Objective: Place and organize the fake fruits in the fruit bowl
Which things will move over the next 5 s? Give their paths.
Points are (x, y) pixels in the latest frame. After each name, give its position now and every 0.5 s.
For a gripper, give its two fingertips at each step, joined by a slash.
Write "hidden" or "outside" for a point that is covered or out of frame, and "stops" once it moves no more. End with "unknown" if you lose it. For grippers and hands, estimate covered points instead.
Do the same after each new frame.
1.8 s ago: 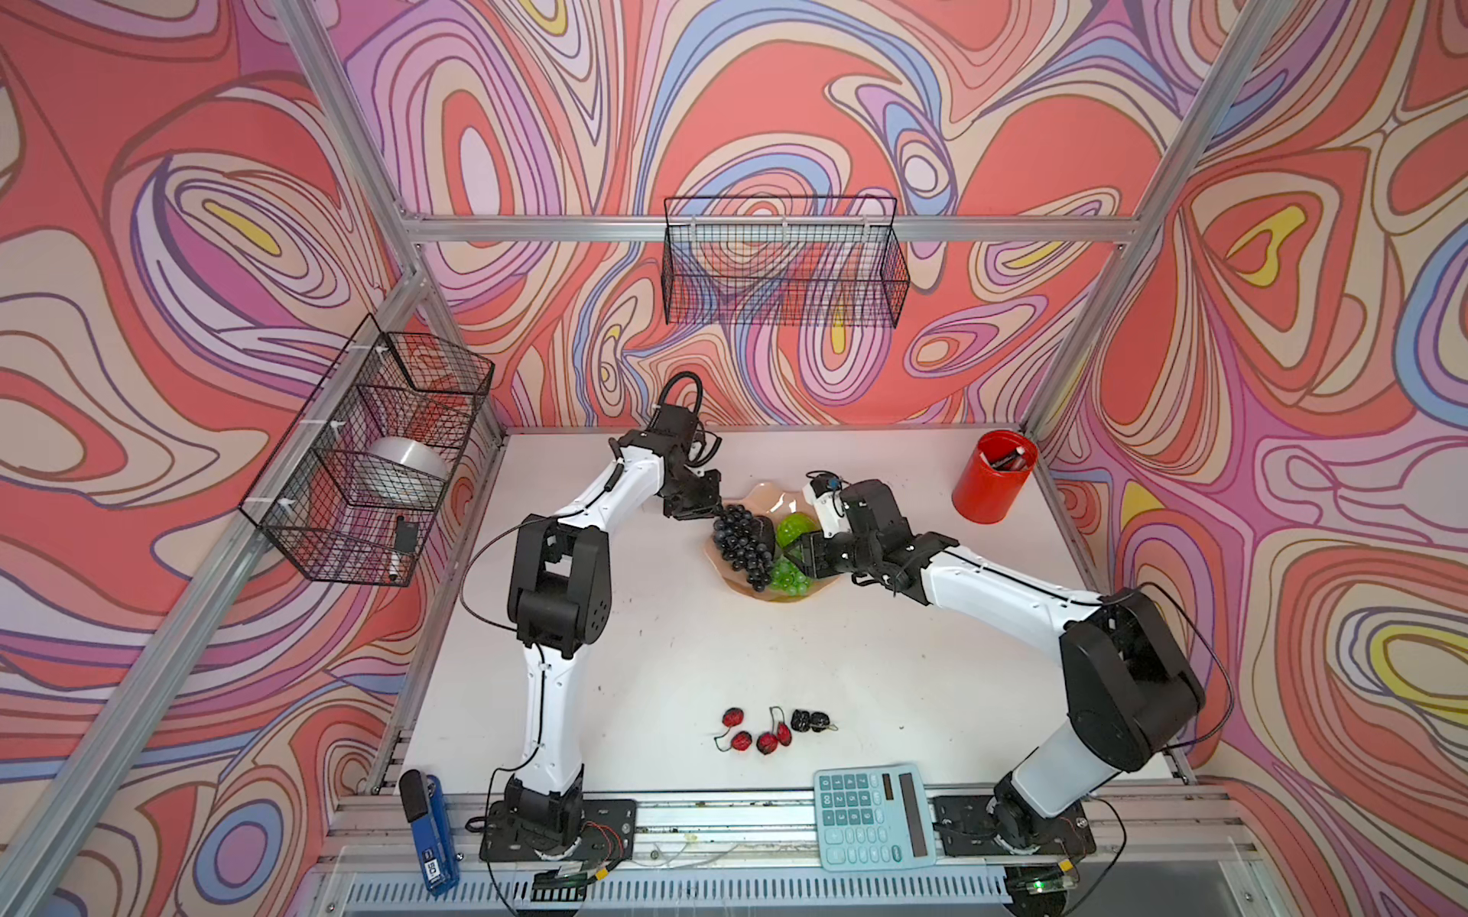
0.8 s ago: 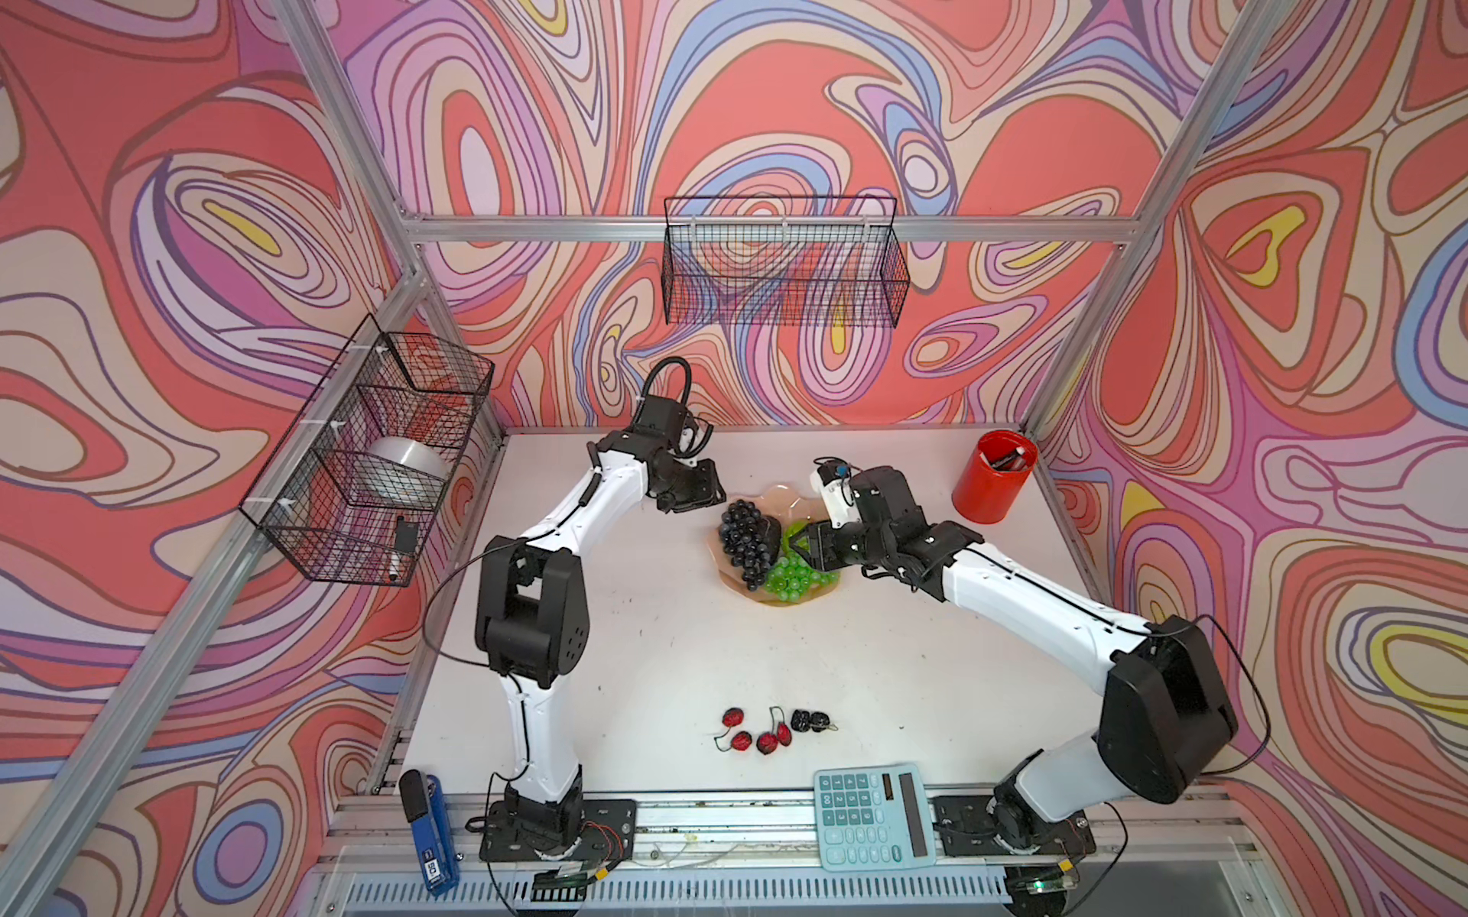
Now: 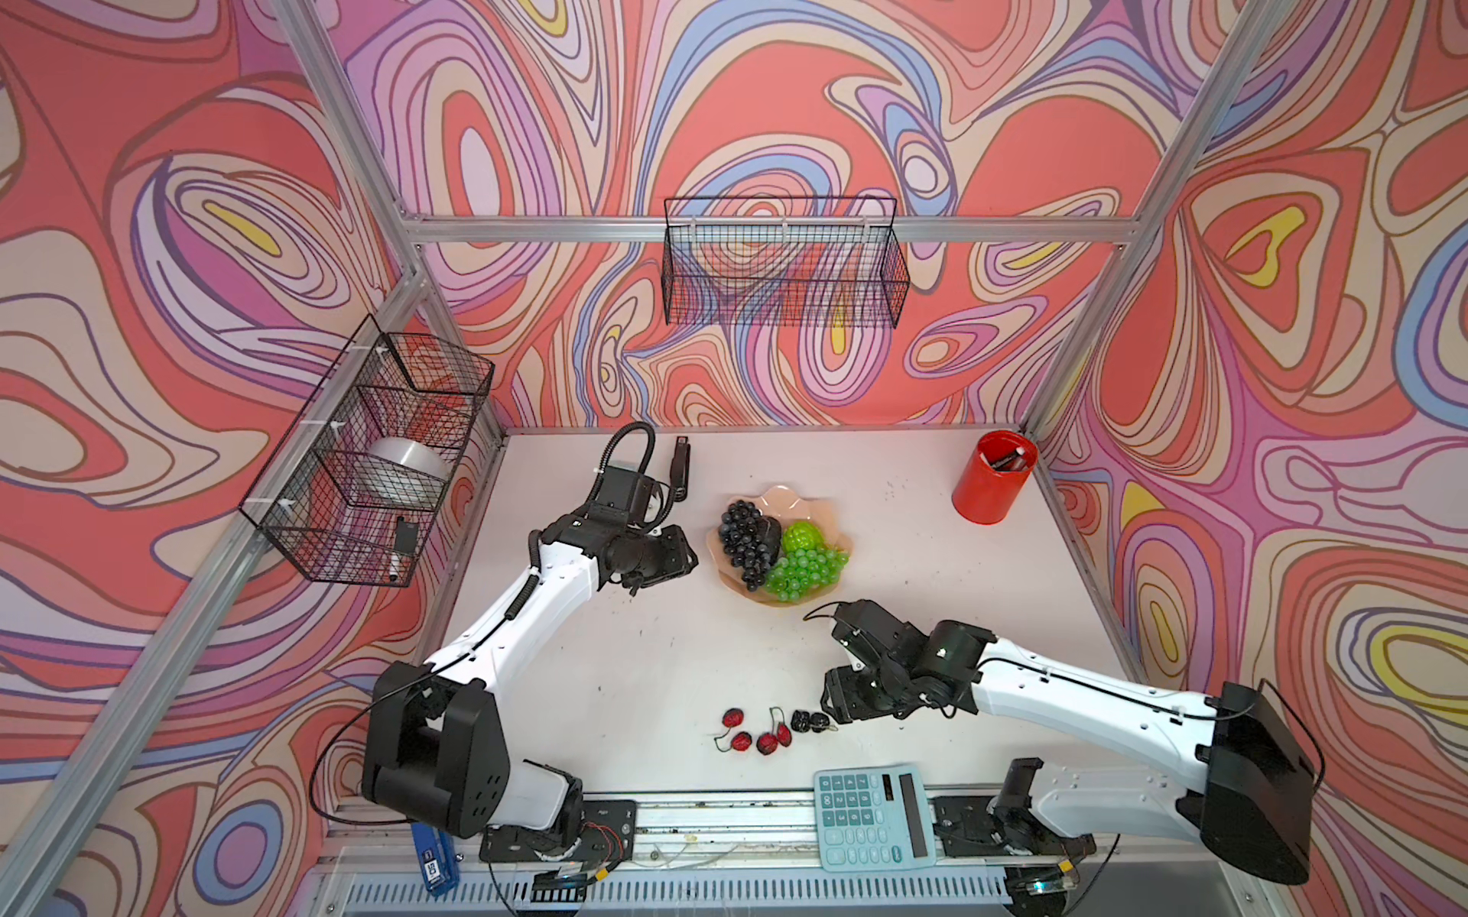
dark cherry pair: (810, 720) (810, 720) (810, 720) (810, 720) (810, 720) (811, 720) (809, 704) (802, 655) (792, 591) (783, 509) (783, 501)
robot's right gripper: (824, 705)/(855, 699) (816, 724)/(837, 720) (820, 724)/(829, 722) (816, 721)/(826, 719) (813, 730)/(834, 723) (815, 732)/(833, 726) (821, 732)/(832, 729) (820, 721)/(823, 720) (806, 577)/(807, 577) (780, 515)/(780, 515) (784, 502)/(785, 503)

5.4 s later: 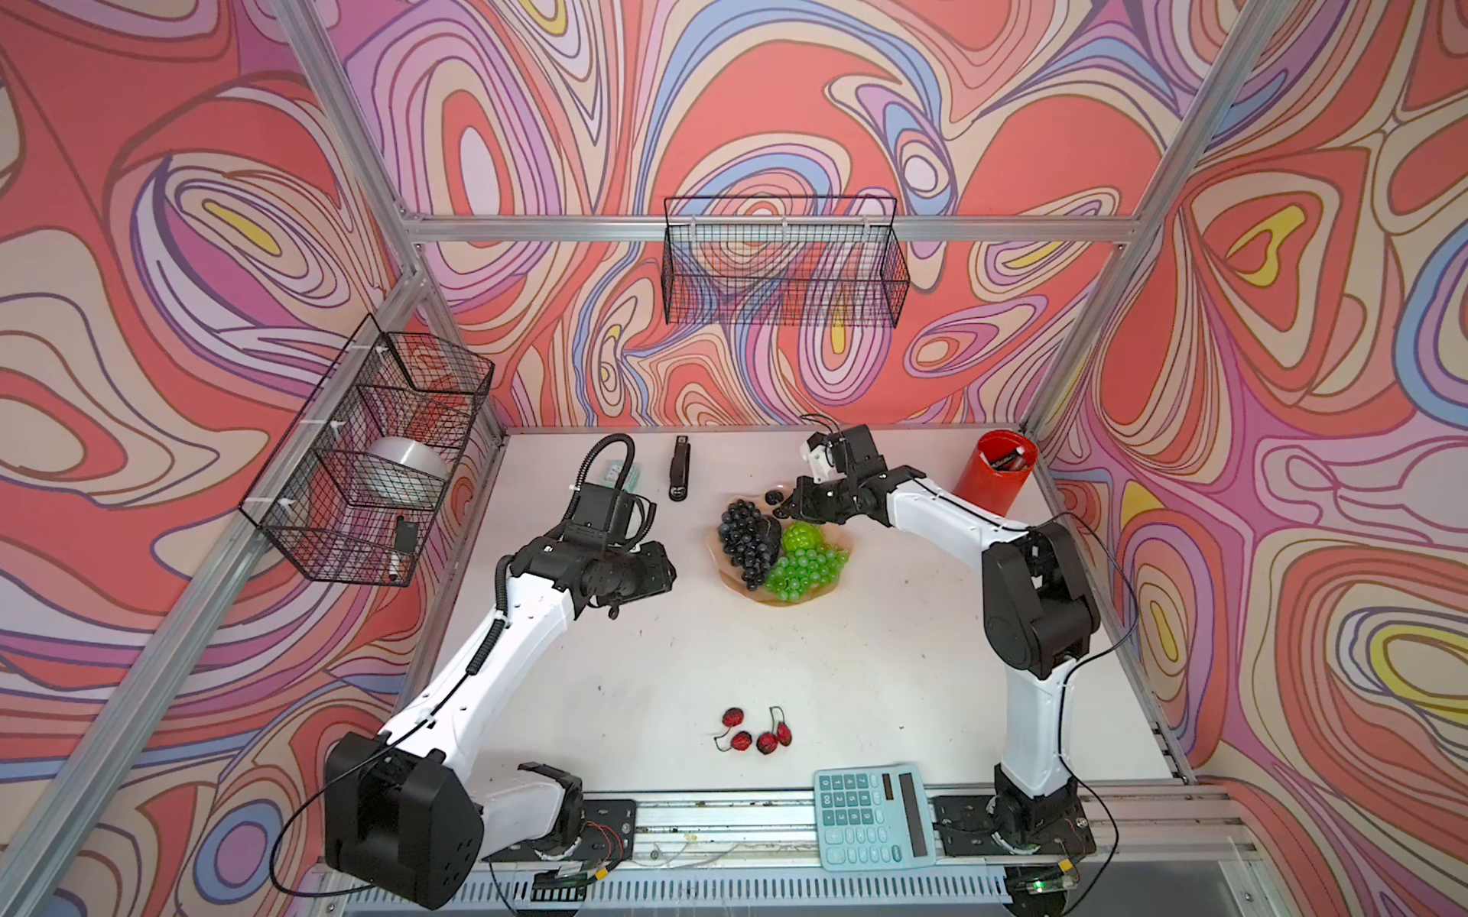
red cherry pair, spread apart: (734, 729) (734, 729) (734, 729) (734, 729) (734, 729) (734, 729) (733, 729) (730, 713) (748, 608) (768, 522) (777, 507)
robot's left gripper: (650, 581)/(675, 574) (647, 581)/(673, 573) (648, 579)/(676, 572) (656, 591)/(683, 583) (689, 693)/(727, 688) (709, 739)/(732, 735) (718, 740)/(724, 739) (717, 730)/(718, 729) (743, 611)/(743, 611) (769, 512)/(770, 512) (780, 504)/(780, 504)
robot's right gripper: (783, 508)/(784, 508) (781, 513)/(786, 514) (784, 507)/(800, 509) (781, 499)/(794, 500) (758, 527)/(774, 524) (763, 527)/(778, 525) (762, 525)/(776, 524) (762, 527)/(777, 526) (779, 527)/(797, 524) (813, 538)/(833, 534) (816, 554)/(837, 550)

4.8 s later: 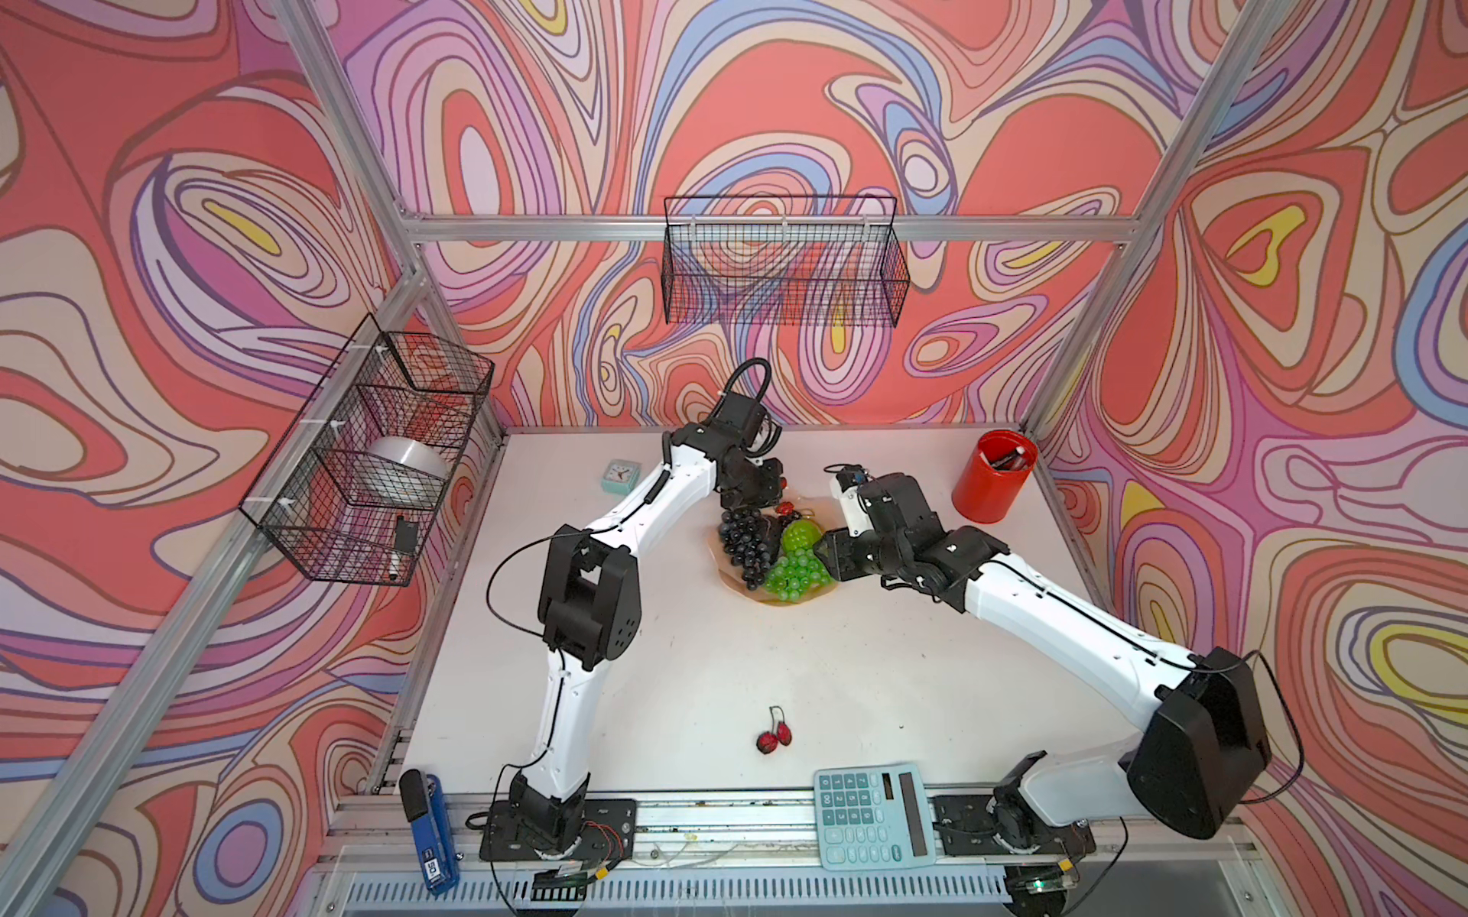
red cherry pair, close together: (775, 736) (775, 736) (775, 736) (775, 736) (775, 736) (775, 736) (775, 736) (777, 730) (771, 599) (777, 522) (775, 511)
robot's left gripper: (778, 502)/(778, 502) (779, 511)/(779, 510) (775, 512)/(783, 510) (765, 503)/(780, 500) (724, 531)/(749, 528) (681, 585)/(707, 581) (683, 584)/(708, 579) (682, 588)/(707, 583) (665, 599)/(692, 594) (655, 616)/(687, 609) (646, 619)/(680, 612)
robot's right gripper: (815, 549)/(835, 545) (817, 560)/(838, 556) (816, 560)/(837, 556) (808, 565)/(828, 560) (771, 661)/(796, 649) (770, 717)/(793, 709) (765, 720)/(777, 716) (769, 715)/(770, 714) (756, 574)/(757, 574) (779, 493)/(780, 492) (779, 492)/(780, 492)

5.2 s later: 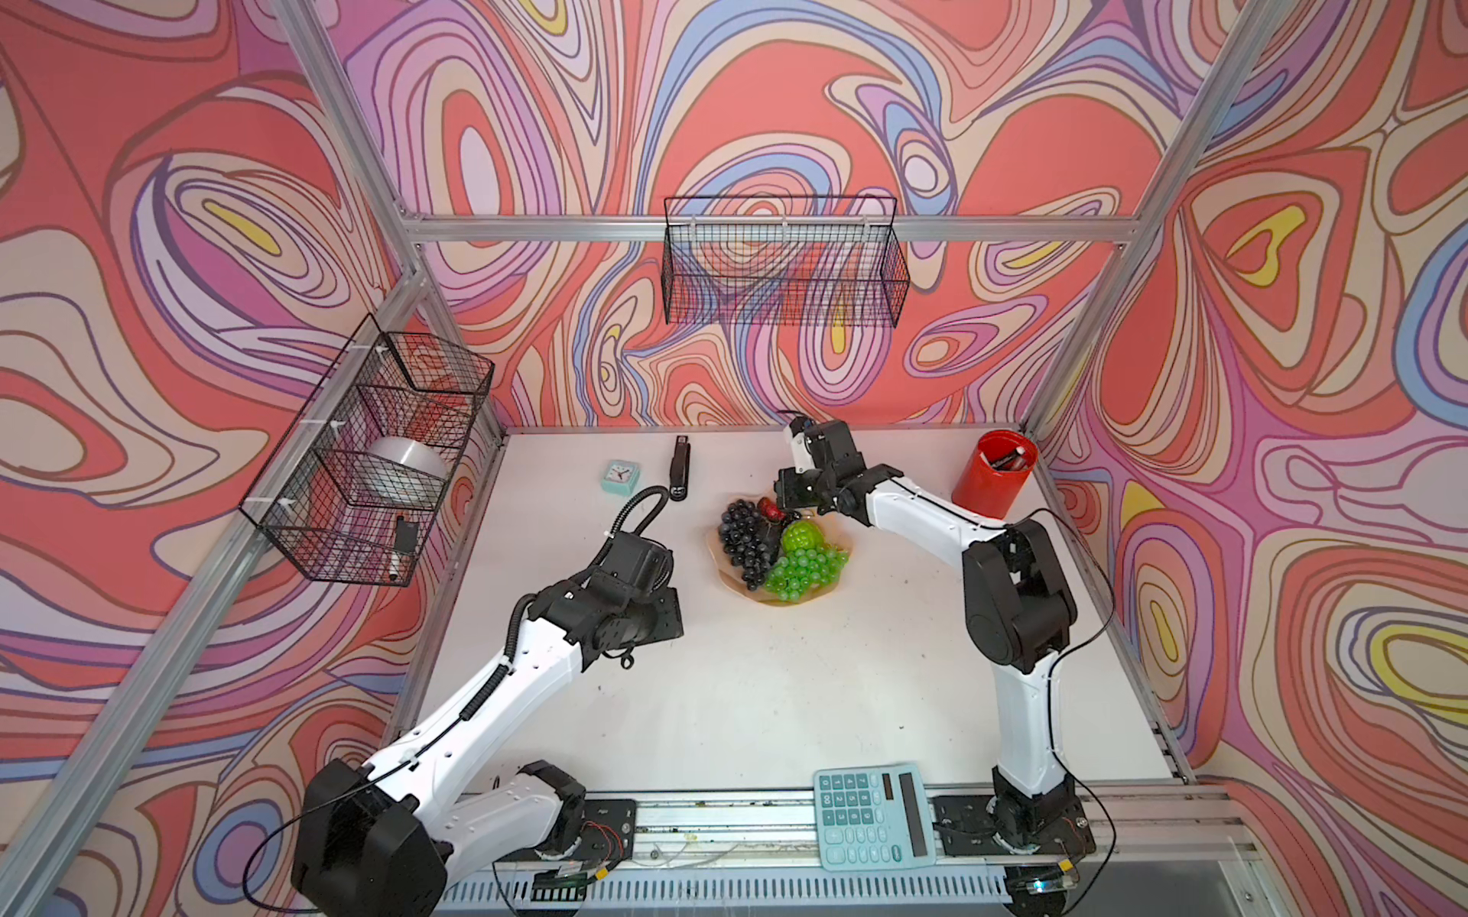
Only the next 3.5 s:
robot's left gripper: (645, 622)/(679, 615) (644, 623)/(678, 616) (635, 625)/(686, 613) (620, 581)/(680, 569) (562, 570)/(621, 563) (557, 573)/(612, 570) (557, 561)/(611, 556) (557, 558)/(612, 553)
robot's right gripper: (776, 487)/(777, 487) (775, 495)/(778, 495) (772, 501)/(792, 499) (799, 452)/(848, 444) (925, 496)/(988, 493) (930, 545)/(985, 549) (924, 540)/(976, 543) (923, 529)/(975, 532)

